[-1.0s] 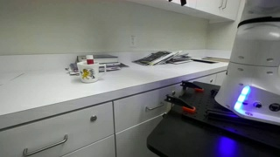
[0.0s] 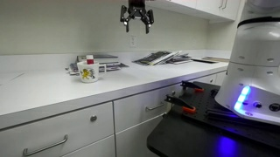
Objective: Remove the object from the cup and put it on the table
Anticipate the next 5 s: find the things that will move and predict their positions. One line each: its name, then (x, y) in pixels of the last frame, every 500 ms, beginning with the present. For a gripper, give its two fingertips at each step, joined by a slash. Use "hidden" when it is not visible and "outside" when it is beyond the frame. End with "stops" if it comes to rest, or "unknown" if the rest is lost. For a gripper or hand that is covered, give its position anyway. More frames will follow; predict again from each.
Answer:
red and yellow glue stick: (91, 68) (91, 68) (91, 68) (90, 68) (90, 68) (84, 62) (76, 49) (90, 41) (121, 58) (134, 63) (138, 65)
white mug with lion print: (90, 72) (90, 72) (90, 72) (90, 72) (90, 72) (88, 72) (84, 72) stops
gripper: (146, 34)/(128, 32) (126, 44)/(107, 42) (106, 49)/(91, 46) (97, 58)/(84, 55) (90, 62)/(83, 60) (84, 59)/(79, 57) (72, 41)/(66, 39) (89, 33)/(82, 30) (120, 55)/(114, 55) (133, 63)/(128, 63) (138, 62)/(133, 63)

